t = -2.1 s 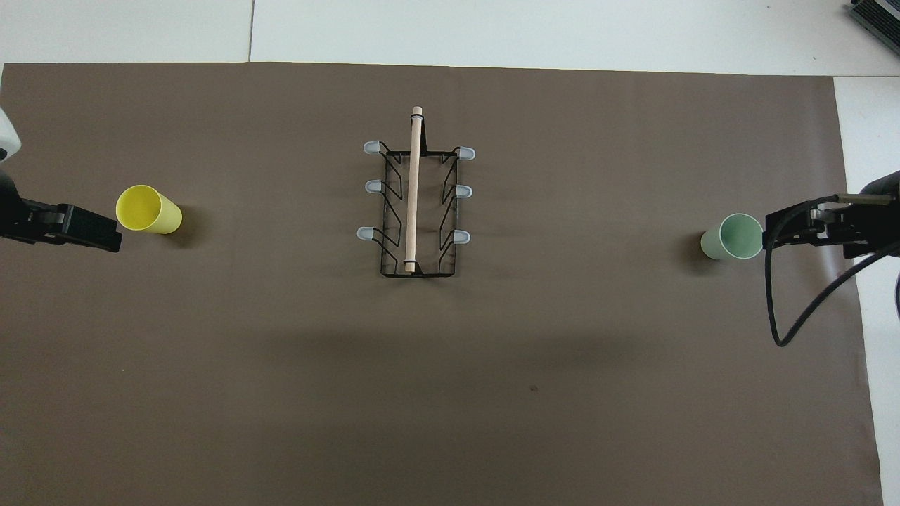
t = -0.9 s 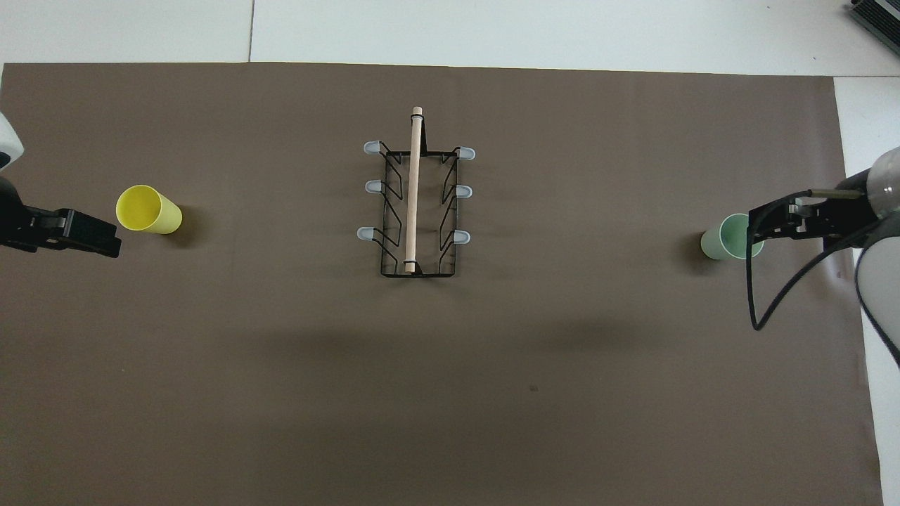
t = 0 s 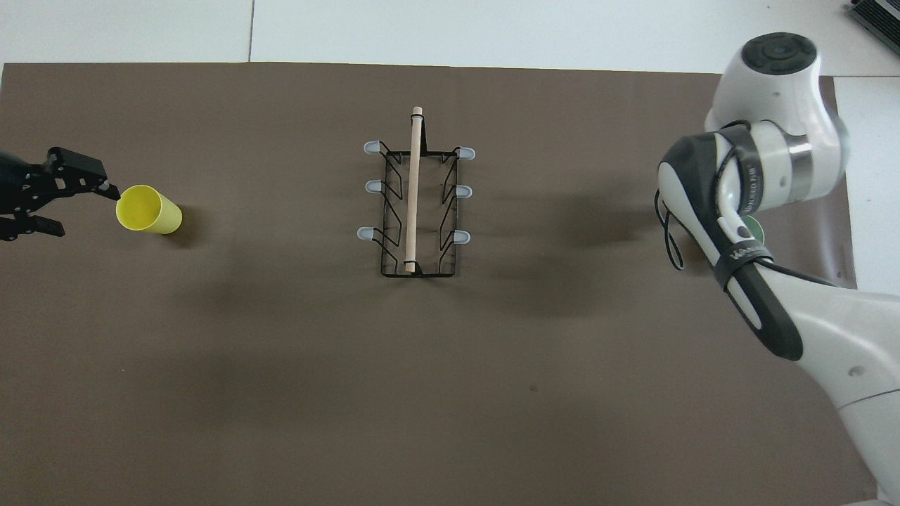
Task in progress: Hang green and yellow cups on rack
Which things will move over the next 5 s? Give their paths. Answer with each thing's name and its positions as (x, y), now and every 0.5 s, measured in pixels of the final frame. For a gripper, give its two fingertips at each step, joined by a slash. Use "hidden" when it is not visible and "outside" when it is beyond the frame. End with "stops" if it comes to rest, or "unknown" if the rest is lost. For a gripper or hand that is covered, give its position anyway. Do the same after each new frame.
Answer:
yellow cup: (148, 209) (148, 209) (148, 209) (148, 209) (148, 209) (151, 209) (159, 209) (168, 203) (191, 198) (238, 212) (279, 218)
pale green cup: (733, 238) (733, 238) (733, 238) (733, 238) (734, 239) (739, 238) (724, 230) (706, 224) hidden (602, 156) (574, 149)
robot's left gripper: (111, 192)/(59, 227) (97, 151)/(80, 206) (82, 140)/(83, 193) (101, 170)/(107, 218) (124, 185)/(125, 233) (144, 196)/(153, 242) (164, 197)/(172, 234) (184, 183)/(189, 217) (194, 168)/(191, 207) (247, 184)/(223, 220) (280, 182)/(249, 215)
robot's right gripper: (730, 192)/(680, 212) (716, 196)/(698, 241) (722, 216)/(719, 263) (716, 220)/(719, 268) (729, 218)/(735, 266) (733, 224)/(739, 258) (731, 205)/(729, 242) (674, 198)/(662, 233) (650, 174)/(626, 207) (611, 144)/(587, 177) (571, 120)/(547, 152)

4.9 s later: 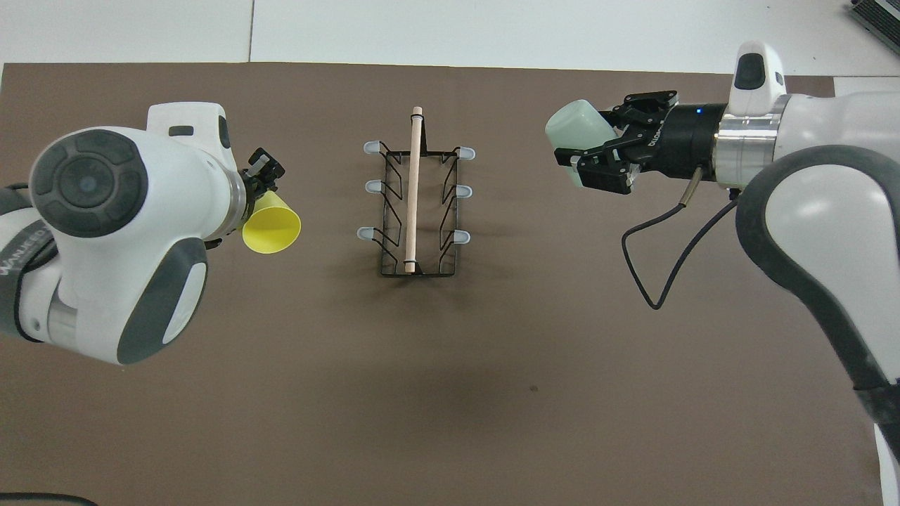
yellow cup: (269, 222) (306, 208) (297, 181) (324, 203) (349, 225) (369, 232) stops
pale green cup: (581, 139) (558, 173) (532, 193) (506, 200) (487, 207) (478, 216) (472, 221) (465, 223) (459, 226) (453, 243) (456, 240)
robot's left gripper: (269, 185)/(238, 218) (300, 167)/(268, 199) (310, 155)/(279, 187) (328, 171)/(298, 201) (352, 196)/(323, 225) (364, 198)/(322, 238) (338, 178)/(291, 221) (304, 154)/(251, 190) (259, 136)/(200, 162) (206, 126)/(145, 149) (189, 131)/(128, 152)
robot's right gripper: (582, 121)/(558, 153) (555, 152)/(533, 186) (530, 171)/(506, 205) (503, 178)/(479, 206) (492, 187)/(468, 213) (480, 196)/(457, 224) (477, 201)/(454, 228) (466, 199)/(443, 230) (463, 204)/(440, 234) (472, 203)/(441, 243) (510, 187)/(475, 229)

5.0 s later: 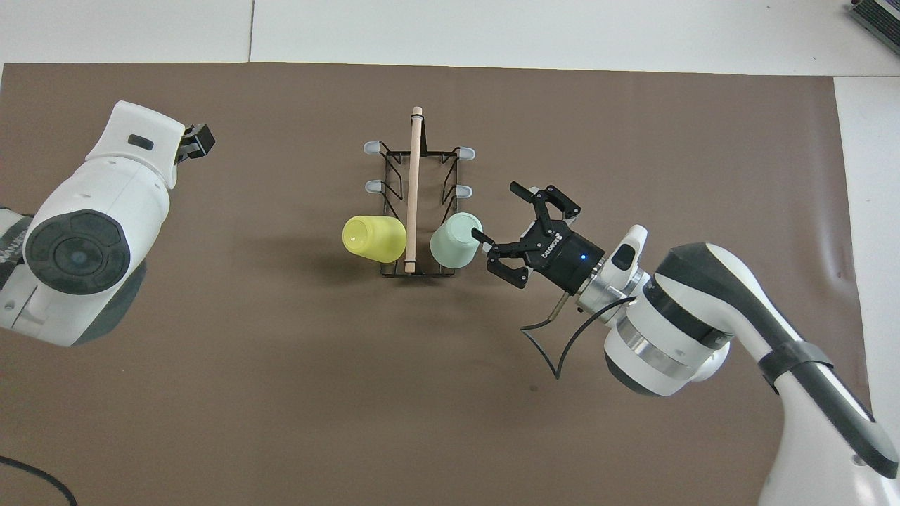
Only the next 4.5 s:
robot's left gripper: (189, 131)/(128, 152) (185, 135)/(124, 154) (183, 142)/(118, 155) (174, 176)/(108, 183) (152, 206)/(83, 209) (132, 218)/(55, 217) (129, 227)/(48, 223) (123, 244)/(42, 239) (111, 243)/(30, 239) (109, 243)/(30, 239)
robot's right gripper: (509, 187)/(474, 230) (594, 163)/(567, 215) (644, 151)/(628, 207) (677, 160)/(654, 212) (714, 167)/(672, 208) (776, 195)/(713, 218) (856, 239)/(781, 241) (881, 258)/(805, 254) (871, 251)/(792, 250) (870, 250)/(793, 249)

